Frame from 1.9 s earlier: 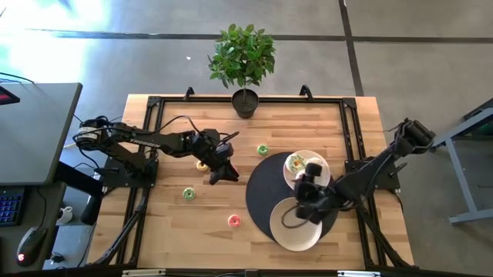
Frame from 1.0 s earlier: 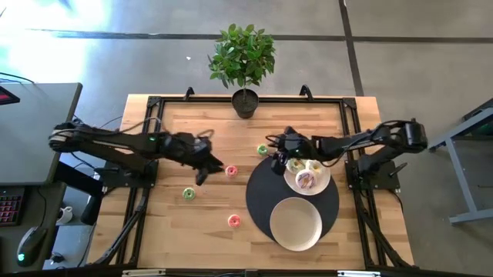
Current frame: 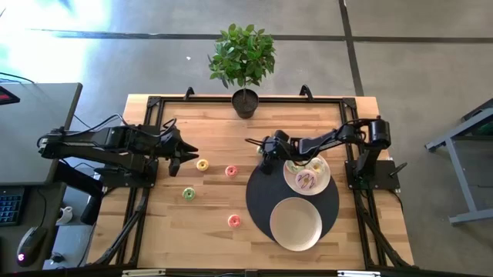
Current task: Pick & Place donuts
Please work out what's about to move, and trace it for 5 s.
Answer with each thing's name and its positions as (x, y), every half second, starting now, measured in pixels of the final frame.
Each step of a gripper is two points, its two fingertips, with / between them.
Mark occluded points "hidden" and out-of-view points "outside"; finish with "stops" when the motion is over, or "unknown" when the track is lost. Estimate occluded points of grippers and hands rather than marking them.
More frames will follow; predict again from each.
small green donut: (262, 149) (259, 168) hidden hidden hidden (284, 219) stops
robot's right gripper: (260, 153)/(261, 152) (256, 173)/(256, 173) (285, 210)/(285, 210) (285, 210)/(285, 210) (279, 214)/(281, 208) (231, 180)/(232, 175) (230, 175)/(232, 170) (232, 173)/(232, 173) (235, 171)/(235, 170) stops

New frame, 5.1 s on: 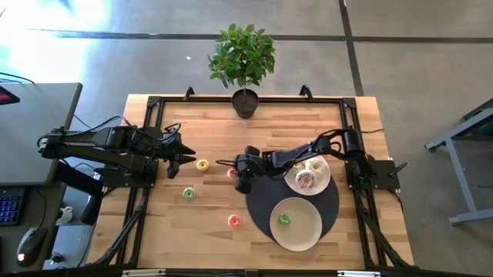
small pink donut: (233, 172) (249, 187) (292, 206) (291, 210) (291, 209) (292, 209) hidden (292, 209) stops
robot's right gripper: (235, 171)/(236, 170) (251, 185)/(251, 185) (296, 202)/(296, 202) (294, 209)/(294, 208) (293, 208)/(293, 207) (291, 208)/(293, 202) (269, 202)/(272, 194) (247, 186)/(249, 178) (241, 186)/(242, 178) stops

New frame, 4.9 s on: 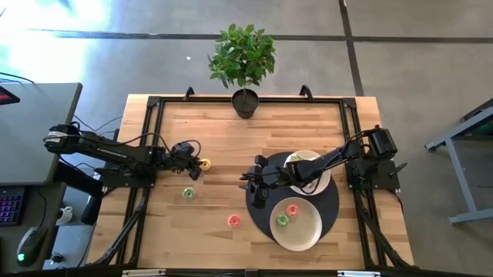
small yellow donut: (205, 164) (205, 164) (214, 169) (220, 175) (223, 181) (224, 184) stops
robot's left gripper: (200, 159)/(203, 162) (200, 161)/(203, 164) (209, 168)/(209, 168) (218, 176)/(218, 176) (222, 179)/(222, 179) (225, 182)/(225, 183) stops
robot's right gripper: (239, 186)/(240, 180) (239, 186)/(240, 180) (239, 188)/(237, 181) (231, 188)/(230, 182) (230, 188)/(229, 182) (230, 189)/(228, 184) (231, 194)/(229, 188) stops

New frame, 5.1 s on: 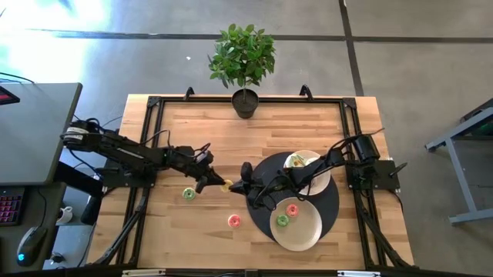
small yellow donut: (227, 185) (228, 184) (229, 184) (229, 185) (239, 196) (273, 221) (293, 225) (298, 219) (296, 218) (294, 224) (295, 224)
robot's right gripper: (230, 191)/(229, 190) (230, 191)/(230, 190) (231, 190)/(230, 190) (231, 189)/(231, 188) (238, 198)/(238, 198) (274, 223)/(274, 223) (296, 224)/(296, 223) (297, 219)/(298, 216) (296, 219)/(298, 210) (299, 231)/(300, 219) (265, 205)/(268, 194)

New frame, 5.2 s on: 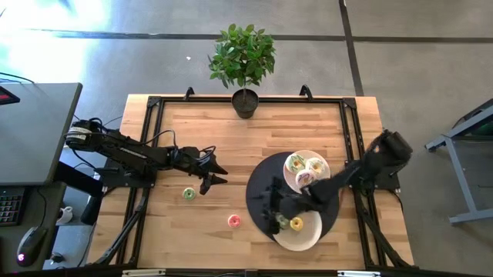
robot's right gripper: (251, 210)/(253, 198) (237, 220)/(237, 212) (237, 221)/(236, 213) (237, 219)/(237, 218) (236, 220)/(236, 215) (232, 226)/(232, 220) (236, 222)/(236, 221) (232, 220)/(231, 219) (235, 221)/(233, 213) (235, 219)/(234, 216) (248, 223)/(247, 223)

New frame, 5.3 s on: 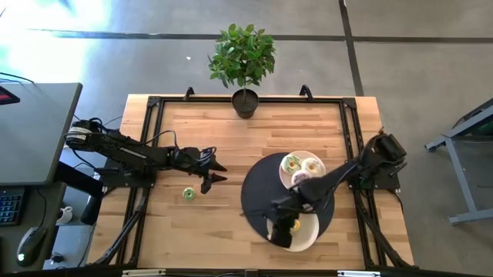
small green donut: (189, 193) (189, 193) (189, 193) (189, 193) hidden hidden hidden hidden hidden hidden (221, 202)
robot's left gripper: (227, 171)/(228, 179) (227, 171)/(227, 179) (227, 171)/(227, 179) (227, 174)/(227, 181) (211, 192)/(210, 197) (194, 197)/(193, 201) (187, 195)/(186, 199) (188, 192)/(187, 200) (196, 200)/(195, 201) (216, 209)/(216, 209) (219, 204)/(219, 205)
robot's right gripper: (275, 238)/(275, 237) (290, 242)/(290, 241) (292, 239)/(294, 236) (269, 219)/(271, 215) (244, 195)/(244, 189) (244, 194)/(243, 187) (242, 191)/(242, 185) (237, 192)/(235, 185) (231, 189)/(229, 183) (226, 199)/(224, 191) (226, 206)/(223, 198)

